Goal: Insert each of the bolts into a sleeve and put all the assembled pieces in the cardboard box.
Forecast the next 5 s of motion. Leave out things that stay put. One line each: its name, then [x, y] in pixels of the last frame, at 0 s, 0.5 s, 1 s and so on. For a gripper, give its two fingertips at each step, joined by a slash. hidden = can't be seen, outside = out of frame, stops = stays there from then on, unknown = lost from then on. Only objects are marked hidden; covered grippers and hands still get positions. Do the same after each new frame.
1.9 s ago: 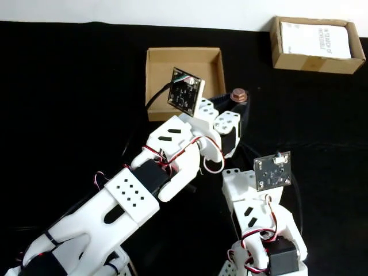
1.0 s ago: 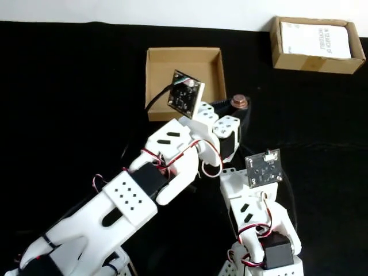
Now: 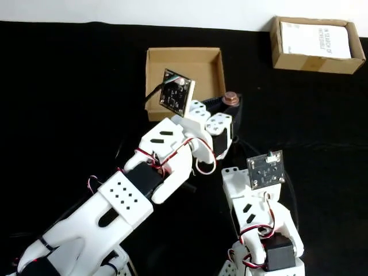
copper bolt: [230, 110] [231, 111] [230, 114] [229, 117] [231, 146] [246, 99] [220, 56] hidden hidden [198, 98] [198, 101]
black sleeve: [233, 143] hidden hidden hidden [231, 144] [247, 97] [219, 53] hidden hidden hidden hidden
left gripper: [225, 100]/[238, 101] [226, 100]/[239, 101] [225, 104]/[239, 105] [224, 108]/[240, 109] [214, 126]/[235, 137] [128, 110]/[134, 113] [92, 147]/[99, 149] [86, 153]/[93, 154] stops
right gripper: [227, 144]/[240, 143] [224, 145]/[237, 144] [224, 145]/[237, 144] [224, 145]/[237, 144] [225, 145]/[239, 143] [239, 97]/[255, 98] [214, 56]/[227, 52] [197, 83]/[207, 77] [193, 99]/[202, 91] [197, 105]/[211, 97] [187, 158]/[199, 149]

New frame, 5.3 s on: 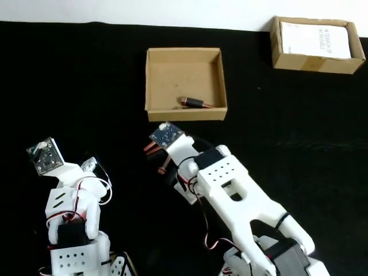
black sleeve: hidden hidden hidden [239, 146] [272, 158] [324, 167] [351, 174] [352, 180] [353, 171] [340, 159] [319, 147]
left gripper: [87, 153]/[94, 154] [87, 153]/[94, 154] [87, 153]/[94, 154] [88, 161]/[95, 160] [101, 163]/[108, 163] [111, 158]/[119, 159] [123, 141]/[134, 143] [145, 136]/[157, 140] [155, 136]/[162, 141] [170, 122]/[177, 128] [192, 100]/[200, 106]
right gripper: [181, 190]/[192, 180] [186, 160]/[198, 152] [192, 131]/[204, 124] [223, 148]/[238, 145] [264, 160]/[280, 163] [315, 164]/[330, 173] [342, 169]/[355, 181] [344, 174]/[356, 186] [345, 166]/[357, 178] [332, 156]/[345, 166] [310, 145]/[325, 154]

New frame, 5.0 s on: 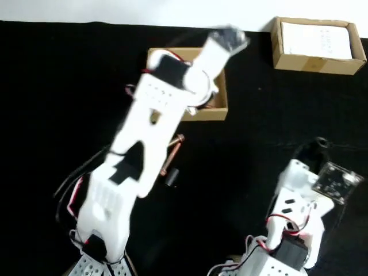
copper bolt: hidden hidden hidden [190, 104] [217, 97] [224, 101] [224, 107] [224, 114] [223, 121] [223, 135] [239, 121]
black sleeve: [319, 147] [281, 144] [243, 141] [214, 139] [220, 139] [224, 139] [224, 139] [224, 139] [224, 139] [223, 138] [239, 119]
left gripper: [192, 100]/[200, 106] [185, 101]/[195, 107] [179, 103]/[189, 108] [183, 98]/[195, 103] [212, 89]/[224, 96] [218, 94]/[230, 101] [219, 100]/[231, 106] [218, 106]/[230, 112] [218, 113]/[229, 118] [200, 149]/[218, 167] [108, 161]/[119, 166]
right gripper: [310, 145]/[325, 154] [273, 144]/[288, 149] [236, 143]/[251, 144] [206, 142]/[221, 140] [212, 141]/[227, 139] [216, 141]/[231, 139] [216, 141]/[231, 139] [216, 141]/[231, 139] [216, 140]/[231, 139] [216, 140]/[231, 139] [231, 121]/[247, 121]

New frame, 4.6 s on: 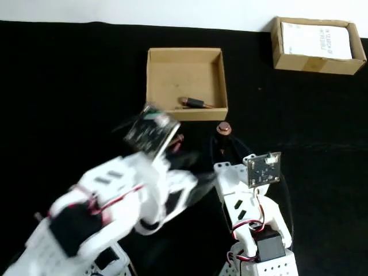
copper bolt: [223, 138] [243, 117] [209, 57] hidden hidden hidden [182, 91] [182, 97] stops
black sleeve: [223, 137] [243, 115] [208, 56] hidden hidden hidden [178, 91] [178, 97] stops
left gripper: [197, 156]/[216, 177] [86, 162]/[95, 164] [92, 152]/[100, 154] [93, 156]/[101, 157] [94, 158]/[102, 159] [94, 158]/[102, 159] [94, 158]/[102, 159] [94, 158]/[102, 159] [94, 158]/[102, 159] [94, 158]/[102, 159] [95, 155]/[103, 157]
right gripper: [216, 140]/[231, 139] [235, 116]/[251, 116] [203, 60]/[216, 55] [188, 80]/[194, 72] [178, 91]/[181, 79] [186, 106]/[197, 95] [185, 129]/[203, 129] [171, 160]/[188, 164] [166, 170]/[183, 175] [165, 174]/[179, 179] [172, 167]/[184, 171]

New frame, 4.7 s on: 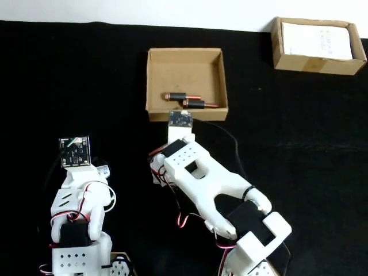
copper bolt: hidden hidden [169, 159] [169, 159] [169, 159] hidden [169, 155] [165, 143] [162, 144] [160, 148] [160, 148]
black sleeve: hidden hidden [193, 151] [241, 166] [280, 173] [305, 175] [303, 173] [300, 172] stops
copper bolt: [167, 145] [167, 145] [167, 145] hidden hidden hidden [166, 140] [170, 127] stops
black sleeve: [157, 158] [157, 158] [157, 158] hidden hidden hidden hidden [164, 129] hidden hidden hidden
left gripper: [94, 158]/[102, 159] [95, 153]/[103, 155] [97, 148]/[105, 150] [119, 149]/[129, 152] [148, 157]/[161, 161] [164, 164]/[179, 171] [148, 156]/[162, 161] [139, 141]/[152, 141] [144, 138]/[159, 138] [148, 142]/[163, 145] [144, 146]/[156, 144]
right gripper: [166, 174]/[178, 179] [177, 162]/[189, 166] [187, 150]/[200, 153] [234, 165]/[248, 170] [272, 171]/[285, 178] [296, 172]/[310, 182] [295, 171]/[309, 180] [291, 170]/[305, 178] stops

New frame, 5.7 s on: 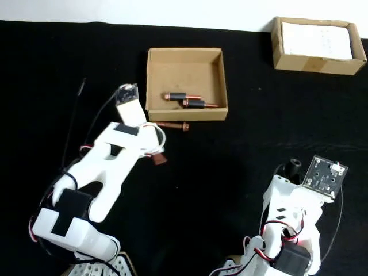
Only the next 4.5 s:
copper bolt: [152, 148] [145, 117] [154, 104] [171, 110] [185, 110] [204, 103] [222, 96] [221, 98] [220, 100] [219, 104]
black sleeve: [293, 168] [288, 154] [269, 153] [235, 153] [217, 142] [217, 139] [217, 136] [217, 136] stops
left gripper: [145, 145]/[154, 142] [140, 121]/[148, 121] [148, 112]/[157, 114] [166, 115]/[175, 120] [179, 111]/[188, 118] [198, 104]/[208, 111] [216, 98]/[226, 105] [214, 100]/[224, 109] [214, 100]/[223, 109] [214, 104]/[222, 113]
right gripper: [284, 166]/[299, 174] [279, 153]/[295, 159] [261, 154]/[277, 157] [228, 155]/[243, 154] [210, 145]/[225, 142] [210, 142]/[225, 139] [210, 140]/[224, 136] [211, 140]/[224, 136] stops

